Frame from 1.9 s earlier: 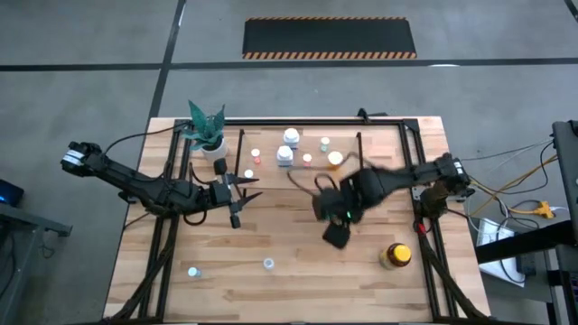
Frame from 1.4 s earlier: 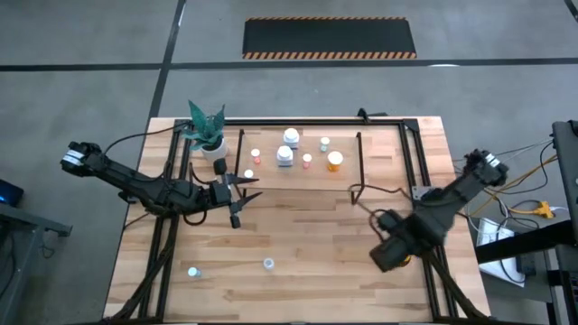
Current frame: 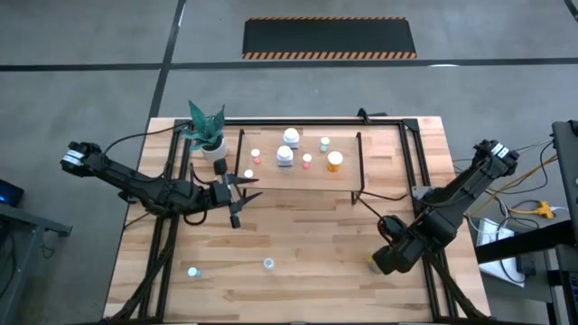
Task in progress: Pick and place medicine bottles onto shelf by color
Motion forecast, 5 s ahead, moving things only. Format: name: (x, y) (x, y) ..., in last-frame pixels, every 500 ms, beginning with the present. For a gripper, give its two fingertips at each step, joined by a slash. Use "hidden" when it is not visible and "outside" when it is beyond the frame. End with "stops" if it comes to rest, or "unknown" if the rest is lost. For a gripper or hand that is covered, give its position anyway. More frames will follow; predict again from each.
brown jar with yellow lid: (382, 260) (346, 228) (311, 197) (324, 176) (325, 172) (335, 168) (340, 168) (341, 168) (341, 167) (341, 166) (347, 170)
robot's right gripper: (388, 263)/(398, 256) (349, 250)/(355, 239) (319, 203)/(323, 190) (327, 178)/(333, 166) (327, 172)/(333, 160) (327, 171)/(333, 157) (328, 166)/(333, 156) (330, 164)/(331, 161) (330, 162)/(330, 161) (331, 158)/(331, 156) (328, 156)/(329, 155)

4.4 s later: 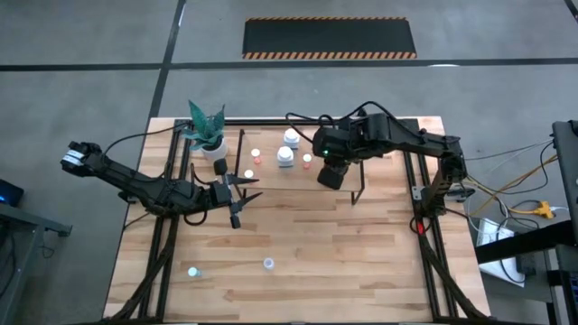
robot's left gripper: (259, 180)/(262, 191) (259, 181)/(262, 191) (259, 181)/(262, 192) (261, 188)/(263, 199) (282, 214)/(282, 225) (295, 244)/(294, 255) (263, 251)/(264, 265) (270, 252)/(268, 272) (270, 257)/(269, 268) (271, 251)/(271, 260) (278, 208)/(281, 216)
robot's right gripper: (327, 157)/(327, 155) (331, 157)/(331, 155) (324, 146)/(325, 144) (321, 166)/(321, 165) (335, 233)/(335, 233) (340, 229)/(340, 229) stops

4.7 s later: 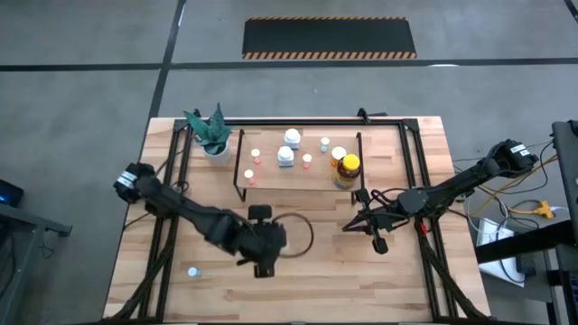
robot's left gripper: (280, 238)/(281, 248) (276, 197)/(279, 204) (273, 169)/(275, 175) (270, 169)/(273, 176) (270, 168)/(274, 177) (265, 167)/(270, 178) (242, 238)/(250, 248) (190, 271)/(202, 275) (186, 270)/(198, 274) (189, 273)/(199, 276) (199, 279)/(205, 281)

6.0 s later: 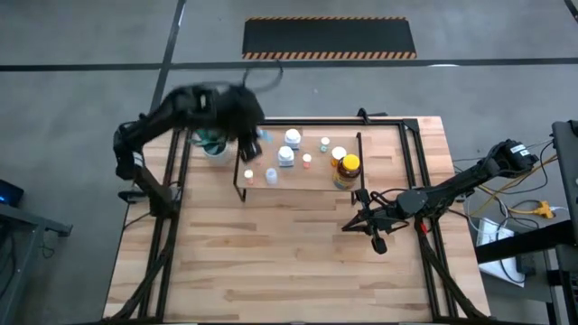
small teal bottle with white cap: (265, 135) hidden hidden hidden hidden (253, 141) stops
robot's left gripper: (258, 132)/(261, 137) (254, 123)/(256, 128) (249, 133)/(251, 138) (252, 133)/(255, 140) (252, 133)/(255, 140) (260, 141)/(262, 150) (262, 204)/(261, 214) (233, 177)/(235, 186) (228, 185)/(228, 188) (228, 189)/(228, 190) (231, 192)/(231, 193)
robot's right gripper: (342, 230)/(342, 230) (340, 225)/(340, 225) (339, 223)/(339, 223) (339, 223)/(339, 223) (339, 223)/(339, 223) (343, 220)/(343, 220) (361, 209)/(361, 209) (369, 192)/(369, 192) (375, 191)/(375, 191) (372, 191)/(372, 191) (367, 190)/(367, 190)

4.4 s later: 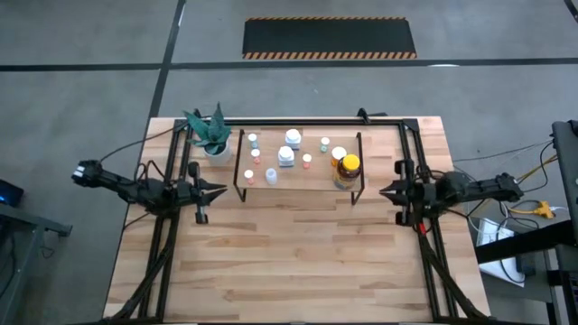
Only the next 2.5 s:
robot's left gripper: (228, 189)/(228, 190) (230, 191)/(230, 192) (232, 194)/(232, 195) (234, 196)/(234, 197) stops
robot's right gripper: (375, 195)/(375, 195) (367, 190)/(367, 190) (365, 193)/(365, 193) (364, 181)/(364, 181) (364, 186)/(364, 186) (364, 186)/(364, 186)

